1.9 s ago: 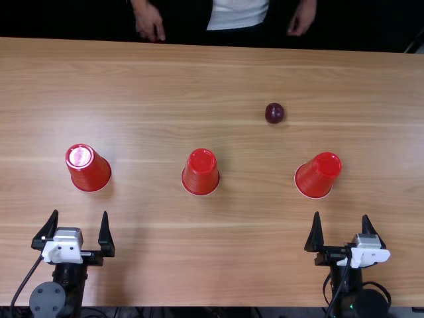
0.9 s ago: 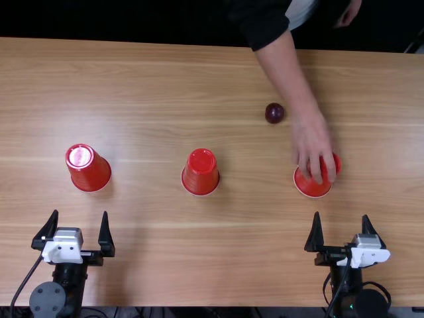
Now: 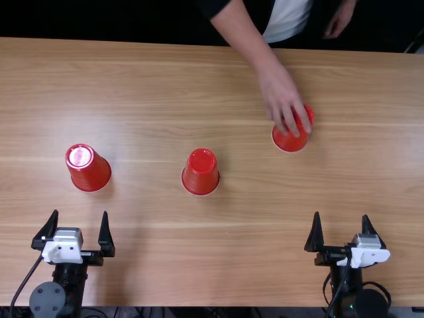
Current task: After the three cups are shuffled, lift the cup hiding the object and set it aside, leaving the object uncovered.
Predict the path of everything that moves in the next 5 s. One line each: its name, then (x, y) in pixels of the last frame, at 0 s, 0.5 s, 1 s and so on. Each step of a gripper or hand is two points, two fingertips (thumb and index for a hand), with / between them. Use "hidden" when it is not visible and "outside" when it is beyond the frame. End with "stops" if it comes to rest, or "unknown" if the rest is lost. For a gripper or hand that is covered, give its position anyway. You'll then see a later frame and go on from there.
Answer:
red plastic cup: (293, 129) (304, 148) (311, 163) (285, 152) (246, 160) (206, 168) (203, 168) (199, 164) (159, 152) (114, 156) (98, 163)
red plastic cup: (201, 172) (201, 172) (203, 174) (221, 189) (258, 179) (294, 169) (298, 168) stops
red plastic cup: (88, 168) (88, 168) (88, 168) (88, 168) (88, 168) (88, 168) (88, 168) (94, 175) (154, 191) (201, 182) (207, 172)
hand on the left: (298, 111)/(309, 131) (274, 119)/(276, 139) (249, 130)/(245, 150) (226, 158)/(230, 173) (263, 148)/(269, 162) (300, 138)/(307, 150) (174, 125)/(167, 144) (106, 134)/(98, 155) (152, 157)/(155, 174) (198, 150)/(207, 163) (205, 141)/(214, 153)
hand on the right: (326, 35)/(329, 38) (326, 82)/(330, 92) (322, 122)/(327, 138) (295, 119)/(291, 136) (251, 123)/(248, 144) (207, 126)/(206, 153) (212, 126)/(209, 149) (208, 128)/(202, 148) (168, 123)/(158, 140) (119, 124)/(108, 142) (99, 128)/(88, 147)

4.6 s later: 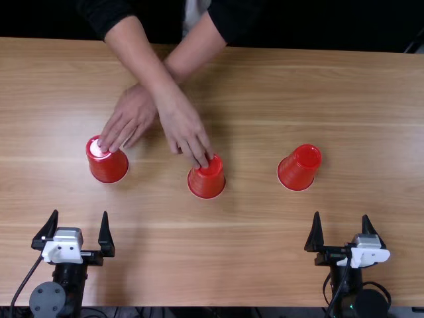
red plastic cup: (107, 160) (97, 164) stops
hand on the left: (203, 145)/(212, 158) (202, 132)/(210, 144) (158, 24)/(153, 15) (172, 31)/(167, 28) (172, 33)/(167, 31) (159, 30)/(157, 27) (148, 26)/(151, 22) (161, 33)/(164, 29) (163, 36)/(167, 34) stops
hand on the right: (110, 126)/(99, 144) (106, 122)/(96, 141) (244, 38)/(238, 46) (300, 37)/(297, 43) (311, 38)/(308, 43) (300, 36)/(297, 40) (293, 28)/(292, 32) (300, 33)/(299, 37) (301, 33)/(300, 37) (303, 31)/(301, 35) (301, 29)/(300, 33)
robot's left gripper: (60, 210)/(106, 212) (60, 210)/(106, 212) (60, 210)/(106, 212) (48, 209)/(99, 211) (32, 190)/(88, 191) (25, 190)/(84, 190) (34, 187)/(90, 187) (47, 165)/(98, 165) (59, 147)/(105, 147) (65, 147)/(109, 148) (70, 154)/(112, 154)
robot's right gripper: (318, 211)/(364, 214) (318, 211)/(364, 214) (318, 211)/(364, 213) (327, 210)/(377, 212) (340, 189)/(397, 188) (332, 192)/(384, 187) (332, 191)/(384, 188) (328, 194)/(379, 192) (327, 190)/(378, 188) stops

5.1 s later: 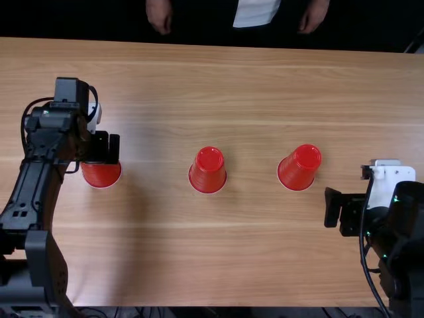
red plastic cup: (99, 164) (101, 165) (103, 166) (86, 145) (55, 150) (40, 171) (43, 178) (47, 185) (48, 188) stops
hand on the left: (164, 34)/(168, 31) (164, 32)/(169, 29) (164, 30)/(169, 27) (164, 28)/(169, 26) (163, 27)/(168, 25) (163, 29)/(169, 27) (164, 33)/(169, 31) (165, 38)/(170, 35) (165, 40)/(171, 37) stops
hand on the right: (301, 28)/(299, 32) (300, 26)/(299, 30) (300, 24)/(299, 27) (300, 20)/(299, 23) (301, 18)/(299, 21) (301, 20)/(299, 24) (302, 27)/(300, 31) (303, 34)/(302, 38) (304, 39)/(302, 43) stops
robot's left gripper: (71, 154)/(112, 154) (81, 152)/(114, 153) (84, 153)/(110, 154) (72, 129)/(101, 129) (26, 133)/(57, 129) (15, 168)/(44, 161) (19, 178)/(51, 171) (13, 182)/(54, 172) (1, 174)/(49, 162) (36, 180)/(87, 176) (45, 212)/(95, 206)
robot's right gripper: (327, 189)/(377, 187) (325, 185)/(375, 183) (326, 185)/(375, 183) (326, 185)/(375, 183) (324, 185)/(374, 183) (324, 185)/(374, 183) (325, 185)/(374, 183) (324, 185)/(374, 183) (324, 185)/(374, 183) (324, 185)/(374, 183) (323, 203)/(372, 201)

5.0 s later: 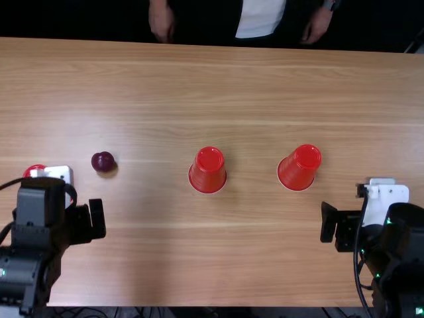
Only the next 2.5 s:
robot's left gripper: (45, 212)/(95, 206) (46, 235)/(94, 227) (50, 242)/(96, 235) (51, 219)/(97, 214) (55, 211)/(102, 210) (57, 212)/(103, 212)
robot's right gripper: (323, 203)/(372, 201) (321, 229)/(370, 227) (319, 237)/(368, 236) (326, 218)/(377, 218) (321, 211)/(370, 212) (315, 212)/(362, 213)

